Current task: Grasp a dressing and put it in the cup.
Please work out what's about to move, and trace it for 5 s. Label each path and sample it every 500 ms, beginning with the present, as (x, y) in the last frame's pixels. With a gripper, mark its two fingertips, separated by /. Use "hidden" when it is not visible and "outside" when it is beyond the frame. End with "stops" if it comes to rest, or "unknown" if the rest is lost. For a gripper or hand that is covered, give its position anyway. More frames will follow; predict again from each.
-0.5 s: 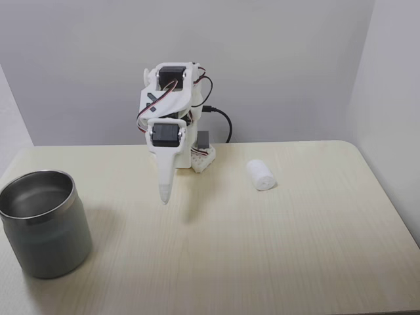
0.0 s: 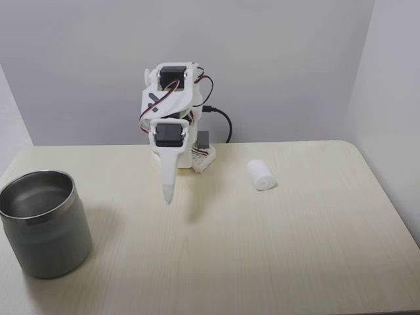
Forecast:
white gauze dressing roll: (261, 175) (261, 175) (261, 175) (261, 175) (261, 175) (261, 175) (266, 165) (272, 153) (244, 142) (153, 136) (38, 152)
white robot gripper: (169, 198)/(169, 203) (185, 179)/(190, 180) (200, 161)/(211, 157) (234, 144)/(268, 142) (237, 158)/(274, 153) (245, 178)/(274, 171) (253, 172)/(278, 165) (262, 159)/(283, 154) (237, 146)/(251, 146) (153, 140)/(153, 148) (43, 156)/(33, 165)

